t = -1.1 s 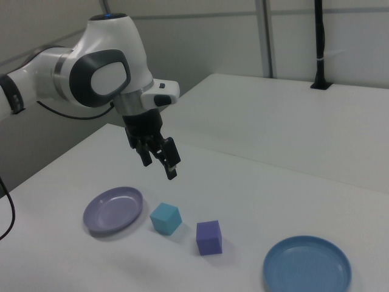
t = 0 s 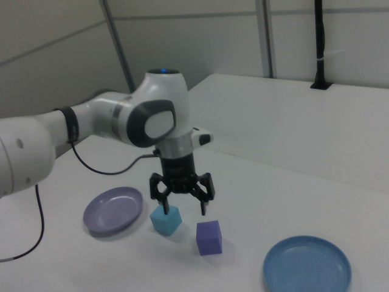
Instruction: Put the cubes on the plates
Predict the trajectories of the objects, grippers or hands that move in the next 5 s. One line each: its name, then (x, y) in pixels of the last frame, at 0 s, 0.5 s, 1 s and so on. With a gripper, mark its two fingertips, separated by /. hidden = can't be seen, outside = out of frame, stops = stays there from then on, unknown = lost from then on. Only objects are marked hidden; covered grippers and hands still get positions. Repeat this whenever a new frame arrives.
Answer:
purple cube: (209, 238) (209, 238) (209, 238) (192, 226) (169, 216) (138, 208) (114, 203) (114, 206) stops
light blue cube: (166, 219) (166, 219) (166, 219) (166, 219) (166, 219) (166, 219) (166, 219) (166, 219) (166, 219) (166, 219) (181, 215)
gripper: (202, 213)/(169, 213) (224, 234)/(192, 235) (229, 243)/(198, 244) (214, 238)/(194, 238) (164, 203)/(145, 201) (113, 194)/(101, 190) (118, 207)/(107, 203) (114, 203)/(97, 199) (146, 198)/(130, 191) (166, 219)/(147, 213) (177, 227)/(161, 221)

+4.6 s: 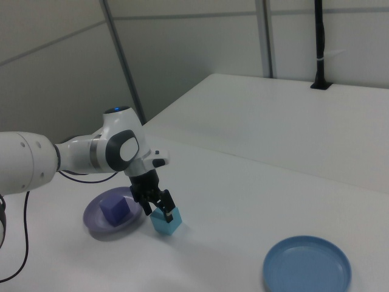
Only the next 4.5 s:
light blue cube: (166, 219) (185, 214) (203, 210) (252, 233) (284, 254) (297, 267) (303, 273) stops
gripper: (170, 221)/(151, 215) (176, 228)/(163, 223) (195, 216)/(181, 211) (262, 242)/(242, 237) (303, 273)/(281, 265) (318, 278)/(287, 266) (279, 239)/(247, 225) (198, 193)/(174, 182) (180, 188)/(159, 176) (179, 187)/(158, 174)

